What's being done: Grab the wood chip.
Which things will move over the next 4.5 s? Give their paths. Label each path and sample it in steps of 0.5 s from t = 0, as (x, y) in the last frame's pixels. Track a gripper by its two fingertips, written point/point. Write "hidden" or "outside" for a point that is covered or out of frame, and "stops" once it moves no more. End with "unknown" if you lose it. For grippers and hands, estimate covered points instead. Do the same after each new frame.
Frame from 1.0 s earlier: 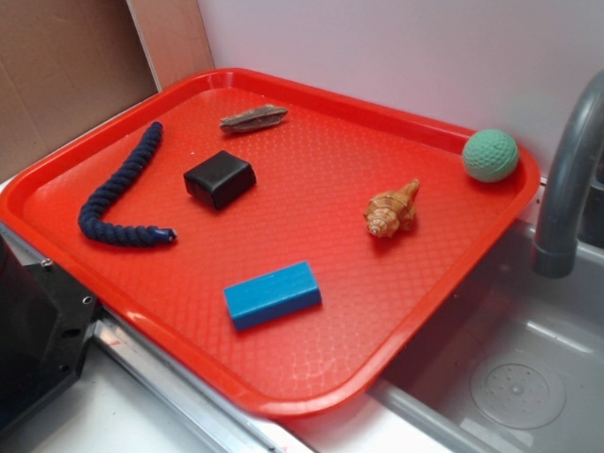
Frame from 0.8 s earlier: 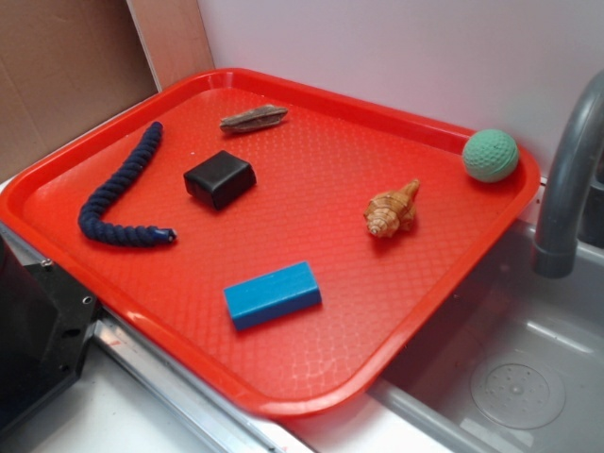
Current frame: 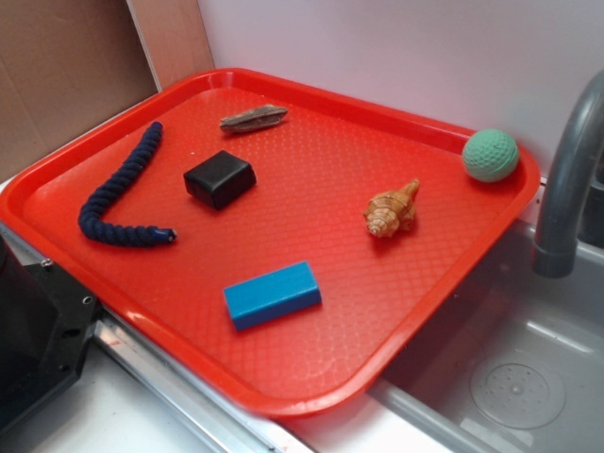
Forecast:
robot's right gripper: outside (156, 12)/(150, 32) (147, 10)/(142, 31) (200, 7)/(216, 29) (201, 39)/(219, 63) (243, 69)/(258, 93) (242, 65)/(247, 92) (275, 74)/(276, 104) (287, 106)/(283, 135) (289, 115)/(283, 138)

